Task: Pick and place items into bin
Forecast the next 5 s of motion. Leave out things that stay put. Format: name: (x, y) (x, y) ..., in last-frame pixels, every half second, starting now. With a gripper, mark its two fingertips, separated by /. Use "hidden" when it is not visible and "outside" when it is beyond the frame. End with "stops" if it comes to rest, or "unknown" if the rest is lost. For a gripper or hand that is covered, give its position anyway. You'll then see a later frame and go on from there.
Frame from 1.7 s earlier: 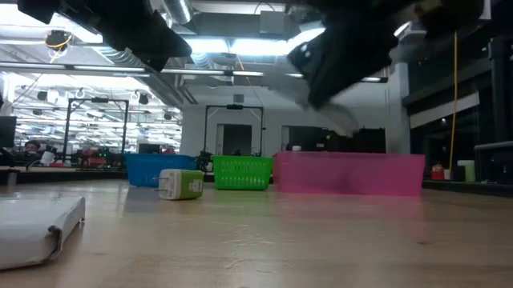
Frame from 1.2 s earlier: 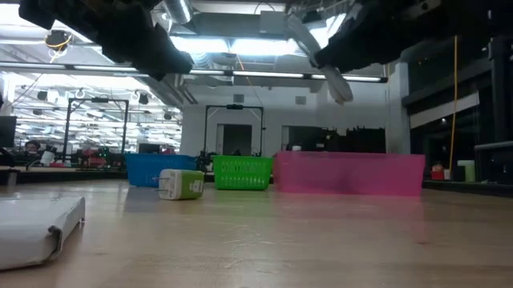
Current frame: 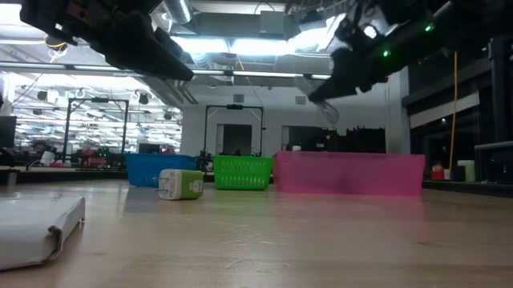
coiled white cable: (317, 100) (341, 125) (334, 148) (330, 158) hidden hidden hidden hidden hidden hidden hidden
robot's left gripper: (191, 76)/(191, 76) (192, 76)/(191, 76) (193, 77)/(193, 77) (193, 77)/(193, 77) (193, 77)/(193, 77) (197, 79)/(197, 79) (198, 73)/(198, 72) (201, 78)/(198, 73) (201, 84)/(197, 77) (194, 93)/(197, 83) (192, 114)/(201, 109)
robot's right gripper: (310, 103)/(310, 103) (334, 127)/(334, 127) (340, 159)/(341, 159) (341, 168)/(342, 167) (335, 166)/(337, 164) (297, 129)/(298, 129) (279, 99)/(279, 99) (284, 97)/(284, 97) (286, 101)/(286, 101) (288, 98)/(288, 98) (296, 115)/(296, 116)

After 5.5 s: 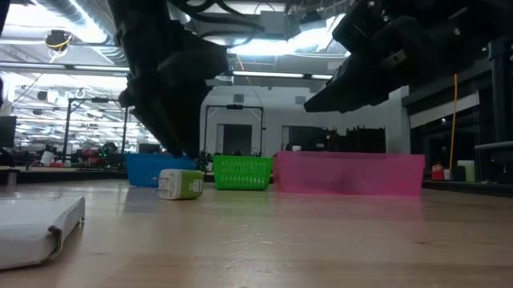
green and white charger plug: (180, 184) (180, 184) (180, 184) (179, 182) (176, 154) (176, 83) (172, 66) (179, 85) (186, 112) (180, 126) hidden
robot's left gripper: (181, 156)/(195, 157) (176, 173)/(191, 176) (181, 179)/(195, 182) (175, 183)/(181, 185) (178, 156)/(179, 155) (179, 84)/(176, 77) (177, 64)/(170, 54) (184, 81)/(180, 74) (186, 115)/(189, 113) (173, 134)/(178, 131) (169, 153)/(175, 151)
robot's right gripper: (305, 117)/(305, 117) (306, 109)/(306, 109) (306, 109)/(306, 109) (306, 109)/(306, 109) (306, 109)/(306, 109) (307, 109)/(306, 110) (306, 109)/(306, 109) (293, 107)/(292, 107) (287, 116)/(287, 116) (287, 121)/(287, 121) (285, 116)/(285, 116)

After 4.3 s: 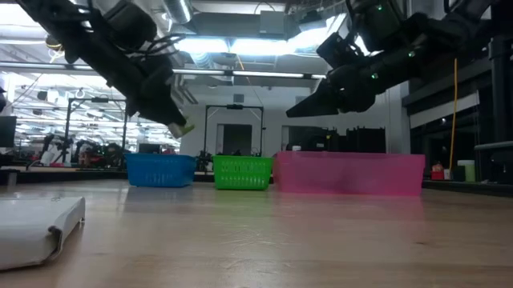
robot's left gripper: (179, 126)/(184, 123) (168, 145)/(174, 142) (168, 164)/(176, 162) (176, 151)/(181, 147) (189, 104)/(188, 101) (167, 27)/(167, 27) (55, 45)/(54, 45) outside outside outside outside
robot's right gripper: (287, 120)/(287, 120) (286, 119)/(287, 119) (285, 116)/(285, 116) (285, 116)/(285, 116) (285, 116)/(285, 116) (283, 96)/(283, 96) (266, 60)/(266, 60) (202, 44)/(202, 44) (220, 9)/(220, 9) (233, 8)/(233, 9) (233, 12)/(233, 12)

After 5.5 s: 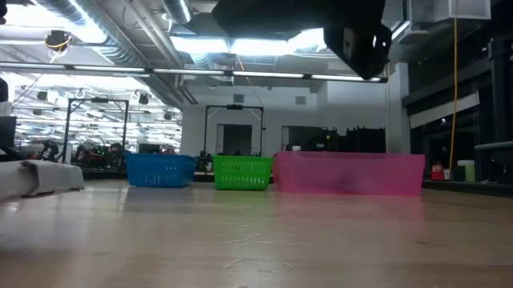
flat white cardboard box: (35, 179) (35, 180) (36, 182) (36, 184) (37, 186) (38, 188) (39, 192) (39, 173) (29, 159) (28, 135) (71, 53)
robot's right gripper: (225, 52)/(225, 52) (140, 57)/(157, 90) (113, 80)/(157, 146) (67, 167)/(119, 225) (64, 162)/(115, 219) outside/(55, 244) (30, 220)/(93, 259) outside/(36, 233) (0, 197)/(12, 205) outside (128, 63)/(129, 64)

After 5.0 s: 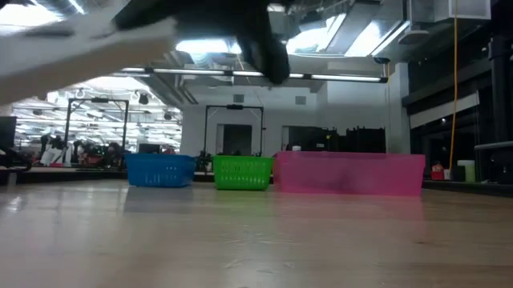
flat white cardboard box: (71, 53) (162, 73) (215, 76) (237, 97) (250, 119) (248, 136) (245, 139) (246, 145) (246, 150) (245, 155) (244, 164)
robot's left gripper: outside outside (71, 59)/(70, 59) (123, 94)/(123, 94) (160, 96)/(160, 96) (173, 91)/(173, 91) (172, 91)/(172, 91) (172, 91)/(172, 91) (172, 91)/(172, 91) (172, 91)/(172, 91) (168, 89)/(168, 89)
robot's right gripper: (128, 63)/(129, 64) (201, 67)/(201, 68) (241, 72)/(241, 72) (260, 94)/(260, 94) (265, 104)/(265, 103) (261, 128)/(261, 127) (260, 130)/(260, 130) (262, 135)/(261, 132) (261, 138)/(259, 133) (256, 143)/(255, 138) (254, 146)/(253, 143)

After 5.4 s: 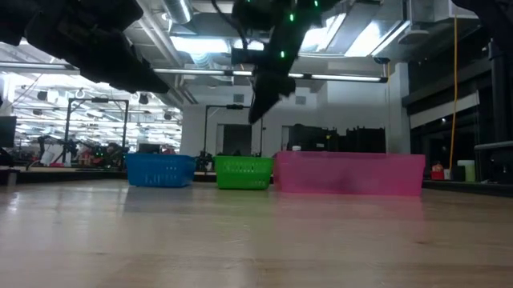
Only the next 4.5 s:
robot's left gripper: (168, 89)/(168, 89) (148, 55)/(148, 55) (130, 64)/(130, 64) (117, 44)/(116, 44) (123, 55)/(123, 55) (133, 66)/(133, 66) (143, 83)/(143, 83) stops
robot's right gripper: (251, 128)/(251, 125) (256, 99)/(256, 99) (271, 99)/(271, 99) (305, 78)/(305, 78) (316, 74)/(316, 74) (328, 67)/(328, 67) (353, 81)/(353, 81) (376, 92)/(376, 92) (384, 81)/(384, 81) (384, 81)/(384, 81)

